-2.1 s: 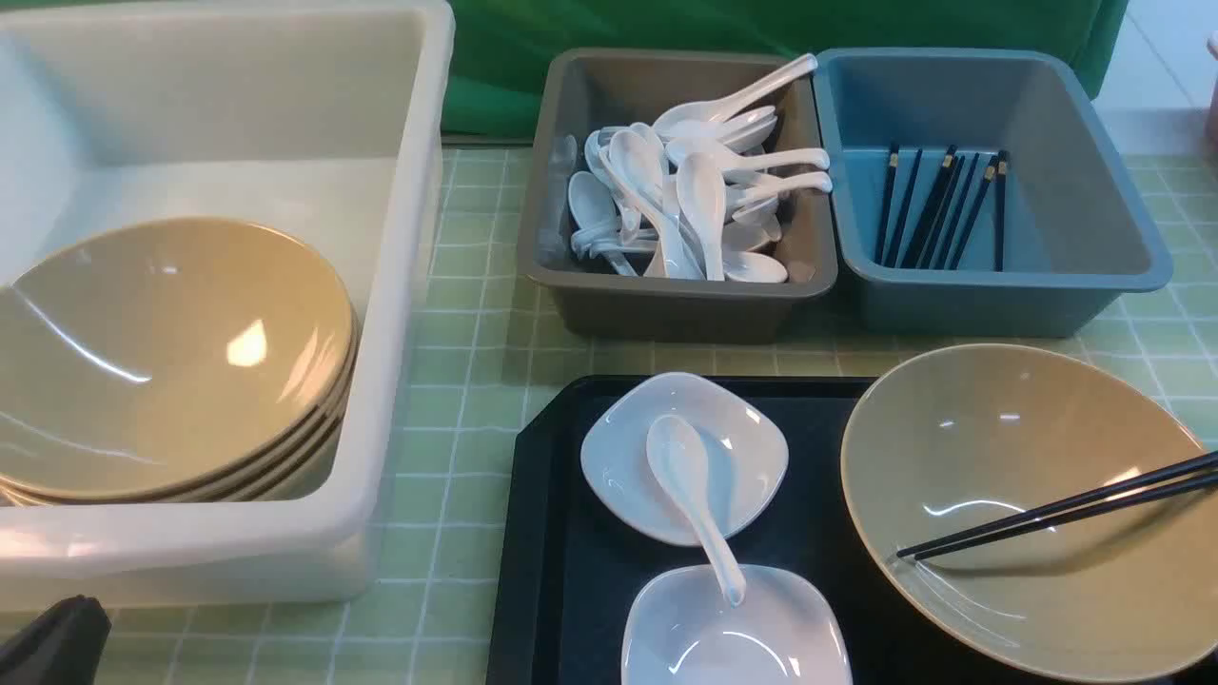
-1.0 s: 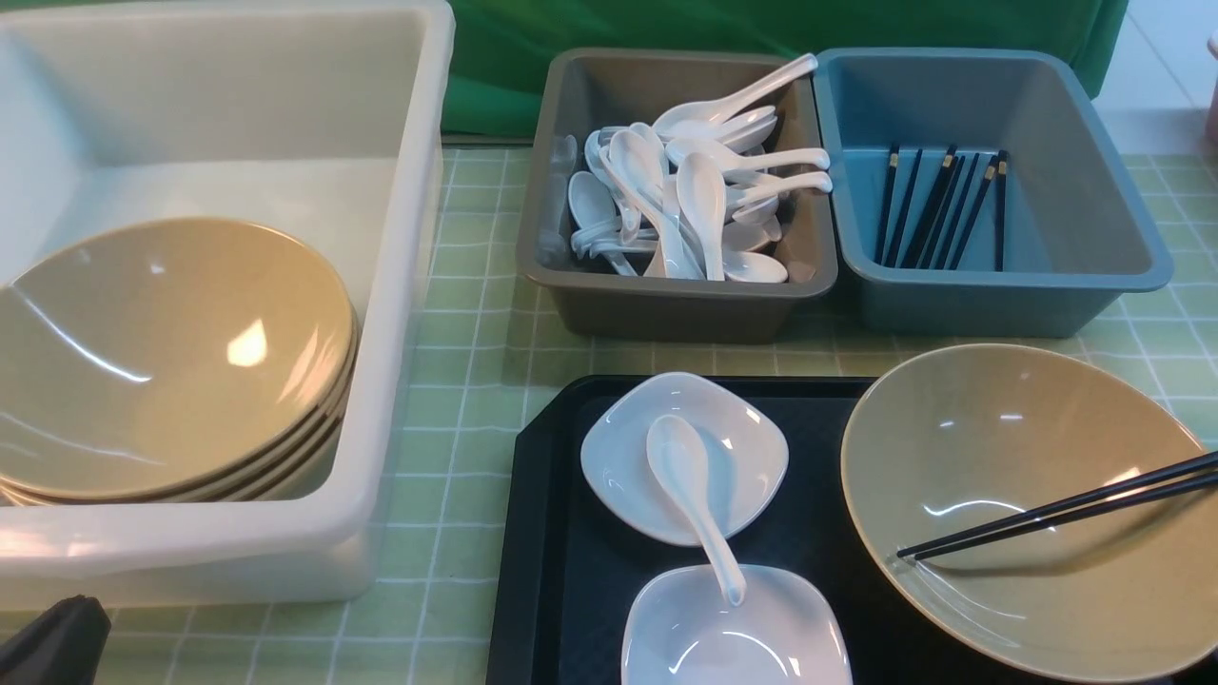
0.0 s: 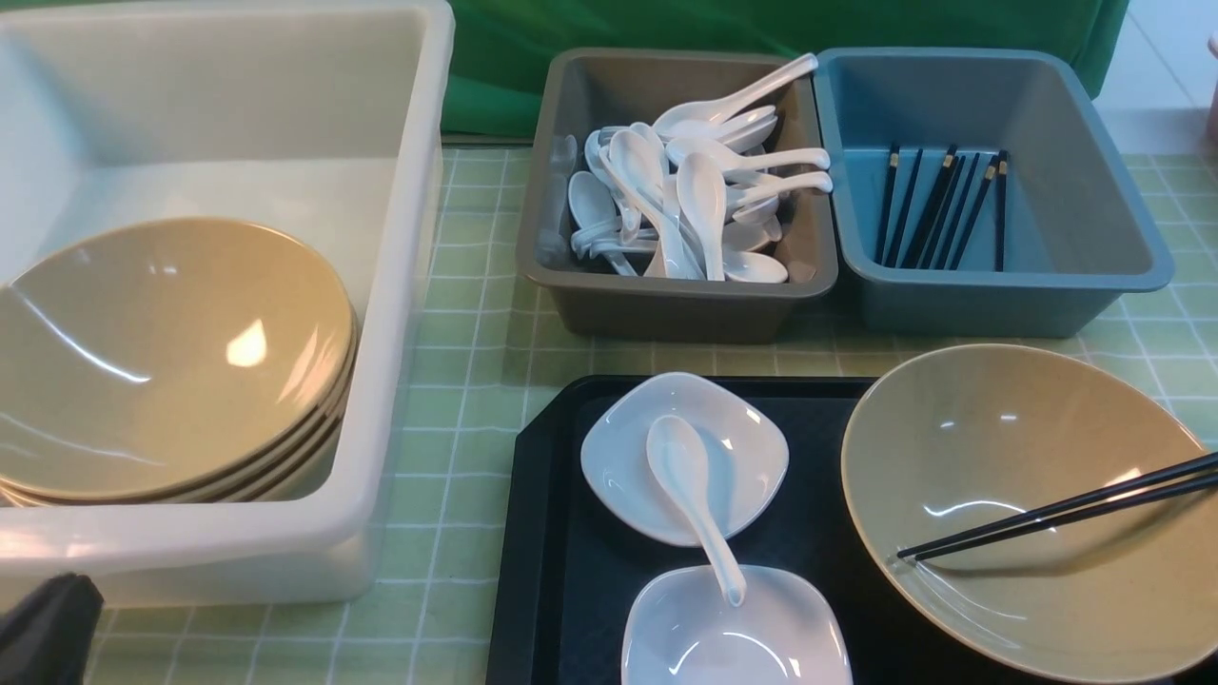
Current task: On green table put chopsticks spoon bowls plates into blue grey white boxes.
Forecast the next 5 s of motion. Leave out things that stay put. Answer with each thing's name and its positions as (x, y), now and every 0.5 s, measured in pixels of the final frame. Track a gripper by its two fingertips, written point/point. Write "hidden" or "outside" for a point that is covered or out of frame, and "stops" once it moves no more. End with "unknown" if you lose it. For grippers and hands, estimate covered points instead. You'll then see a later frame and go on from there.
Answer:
pair of black chopsticks: (1085, 506) (1085, 506) (1085, 506) (1085, 506) (1085, 506) (1085, 506) (1085, 506) (1085, 506) (1085, 506) (1086, 514) (1092, 466)
robot's left gripper: (87, 596)/(87, 596) (48, 528)/(48, 528) outside outside (108, 373)/(108, 373) (391, 550)/(391, 550) (398, 658)/(398, 658) (361, 670)/(361, 670) stops
robot's right gripper: outside outside outside outside outside (1108, 430)/(1136, 415) (1092, 426)/(1090, 387) (1099, 478)/(1082, 422) (1101, 547)/(1082, 496) (1095, 519)/(1092, 510) (1096, 479)/(1095, 471)

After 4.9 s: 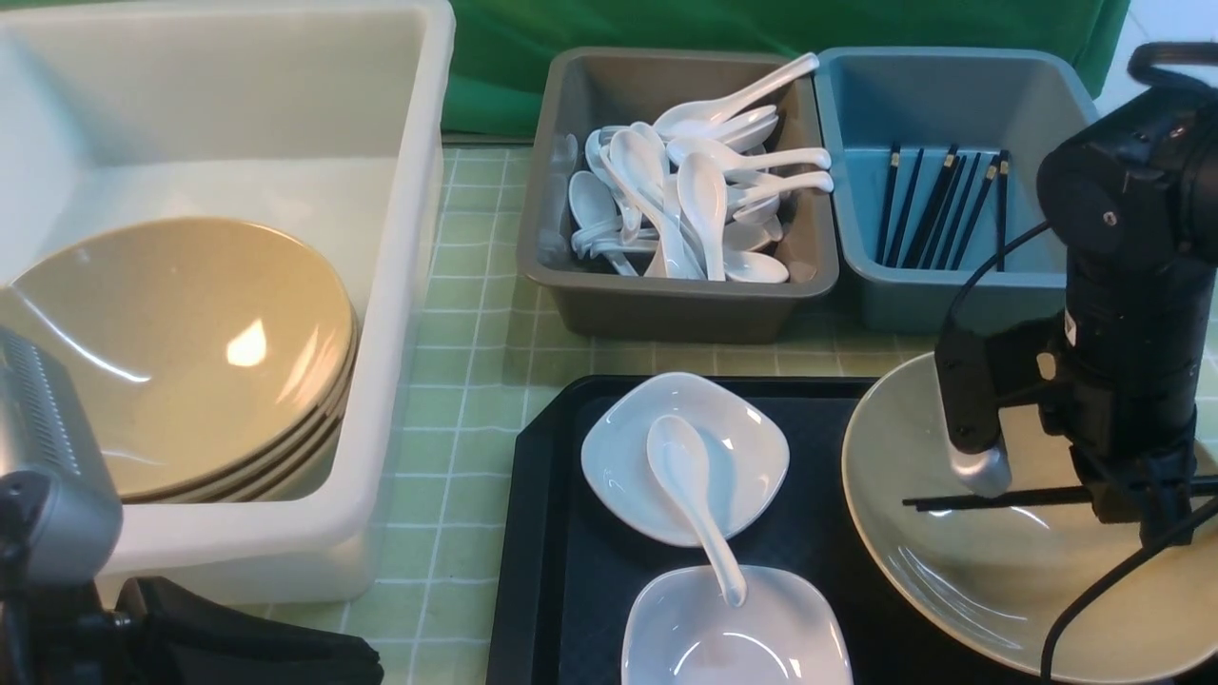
pair of black chopsticks: (1090, 495) (1098, 350) (1035, 215) (997, 137) (971, 170) (946, 213) stops
robot's left gripper: (356, 675)/(356, 675) (382, 652)/(382, 652) (449, 367)/(449, 367) (462, 368)/(462, 368) (456, 348)/(456, 348) (470, 401)/(470, 401) (467, 480)/(467, 480) (468, 574)/(468, 574) (269, 593)/(269, 593) outside outside
robot's right gripper: (1100, 495)/(1098, 486) (1062, 343)/(1065, 337) (995, 156)/(1001, 157) (1021, 119)/(1024, 124) (978, 140)/(994, 159) (959, 44)/(982, 46) (997, 108)/(1033, 71) (968, 425)/(998, 396) (723, 543)/(773, 514) (655, 560)/(722, 542) (644, 556)/(711, 545)

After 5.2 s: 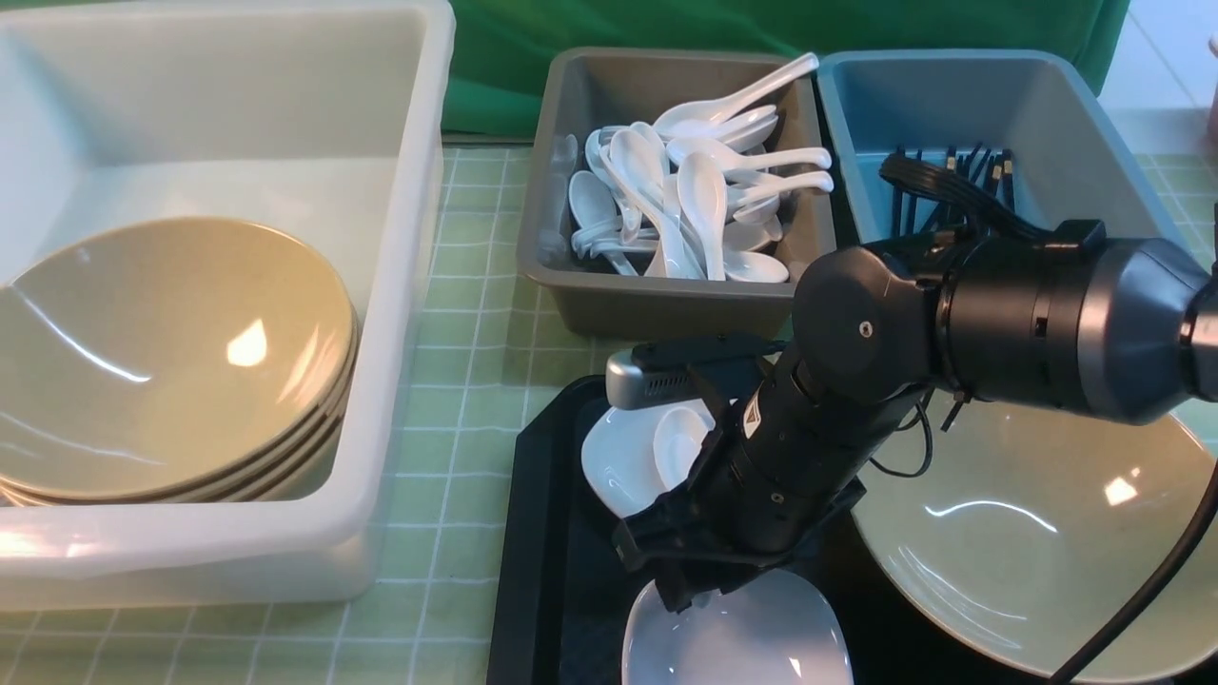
white soup spoon: (691, 493) (700, 286) (710, 80) (672, 185) (660, 198) (660, 198) (660, 198) (660, 198) hidden hidden hidden
large tan bowl: (1045, 512) (1045, 512) (1045, 512) (1045, 512) (1045, 512) (1045, 512) (1045, 512) (1045, 512) (1043, 514) (950, 437) (743, 242)
robot's left gripper: outside outside (44, 599)/(44, 599) (40, 593)/(40, 593) (239, 637)/(239, 637) (346, 497)/(346, 497) (593, 442)/(603, 444) (795, 414)/(876, 420) (863, 471)/(914, 476) (897, 432)/(899, 432) (599, 154)/(602, 154)
robot's right gripper: (655, 559)/(705, 550) (678, 462)/(699, 460) (723, 166)/(742, 169) (686, 210)/(722, 214) (767, 57)/(820, 39) (1043, 279)/(1089, 235) (1188, 521)/(1191, 517) outside outside outside outside

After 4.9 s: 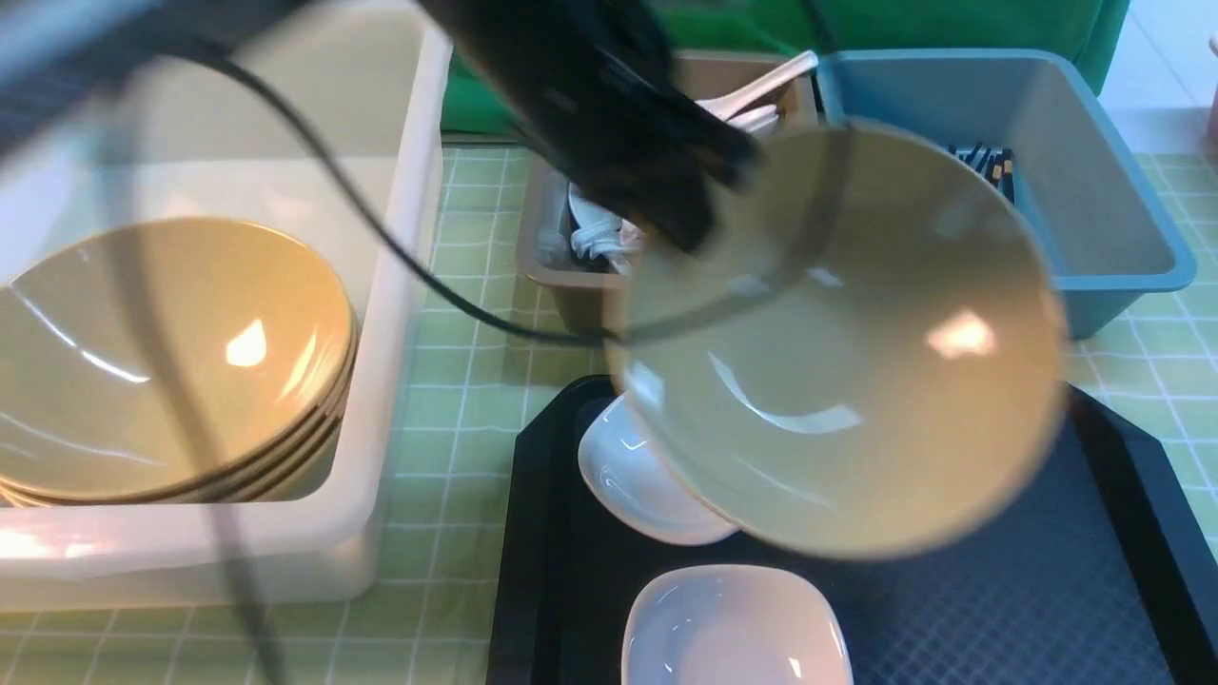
large tan bowl: (839, 341) (402, 228) (152, 292) (135, 309) (139, 323) (143, 338) stops
robot's left gripper: (701, 235)/(704, 236) (133, 122)/(136, 122) outside outside outside outside outside (314, 392)/(383, 426) (461, 408)/(517, 411) (598, 376)/(651, 396) (622, 406)/(671, 425)
robot's right gripper: outside (1183, 451)/(1190, 434) (1108, 395)/(1113, 370) (1096, 432)/(1099, 401) (1095, 445)/(1099, 408) (1094, 465)/(1098, 421) (1098, 442)/(1106, 400) (1017, 389)/(1051, 372) (889, 441)/(937, 423) (918, 480)/(962, 454) (946, 496)/(989, 464)

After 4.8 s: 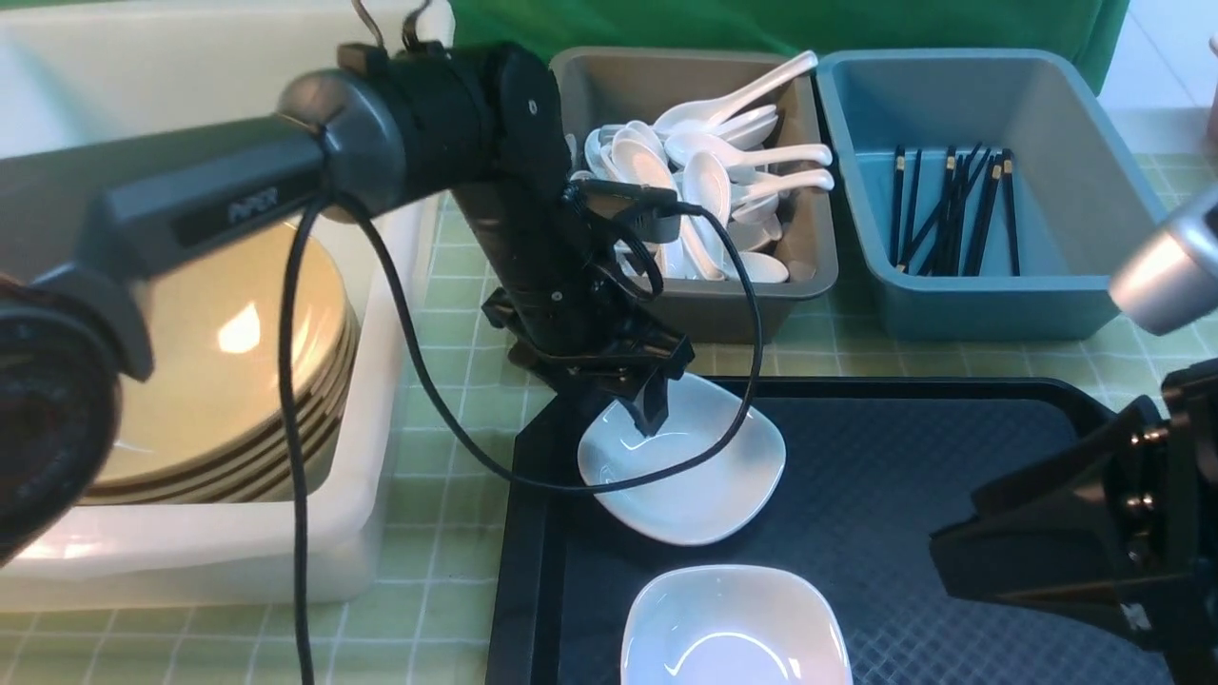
small white square dish: (683, 459) (683, 459) (686, 460) (504, 392) (198, 278) hidden hidden hidden hidden hidden hidden
robot's left gripper: (609, 411)/(659, 431) (619, 442)/(665, 460) (635, 454)/(643, 457) (628, 369)/(630, 370) (381, 142)/(383, 142) outside outside outside outside (112, 170)/(224, 152) (618, 545)/(690, 573)
robot's right gripper: (941, 494)/(984, 462) (948, 508)/(990, 475) (949, 509)/(990, 474) (993, 532)/(1022, 483) (1018, 485)/(1020, 481) (901, 327)/(903, 323) (900, 329)/(903, 321) (901, 326)/(903, 317) (898, 349)/(900, 339) (949, 446)/(952, 432) (1116, 486)/(1121, 465)

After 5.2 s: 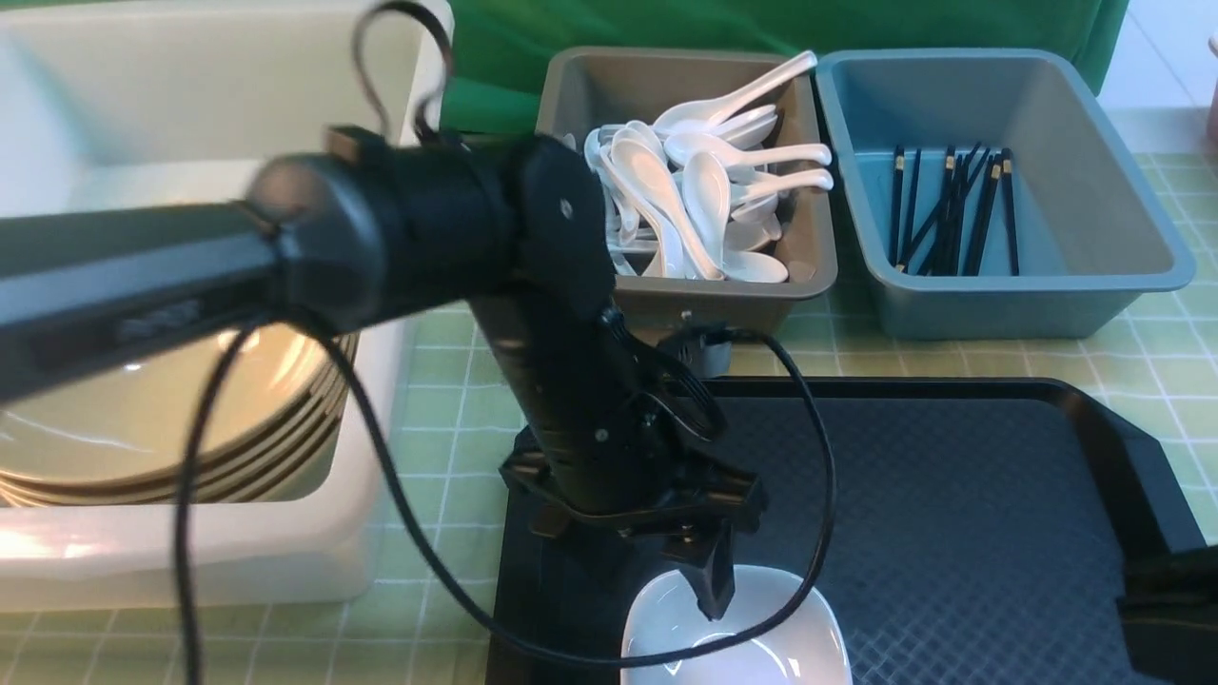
small white square dish: (737, 658) (755, 660) (683, 459) (0, 181) hidden hidden hidden hidden hidden hidden hidden
robot's left gripper: (642, 591)/(715, 611) (666, 633)/(699, 644) (610, 452)/(613, 453) outside outside outside outside outside (33, 51)/(137, 58) (126, 199)/(126, 199) outside
robot's right gripper: (1134, 525)/(1139, 499) (1141, 583)/(1144, 553) (1150, 605)/(1153, 570) (1002, 421)/(1004, 383) (944, 399)/(944, 392) (944, 398)/(944, 392) (943, 386)/(944, 377) (943, 381)/(944, 369) outside outside outside

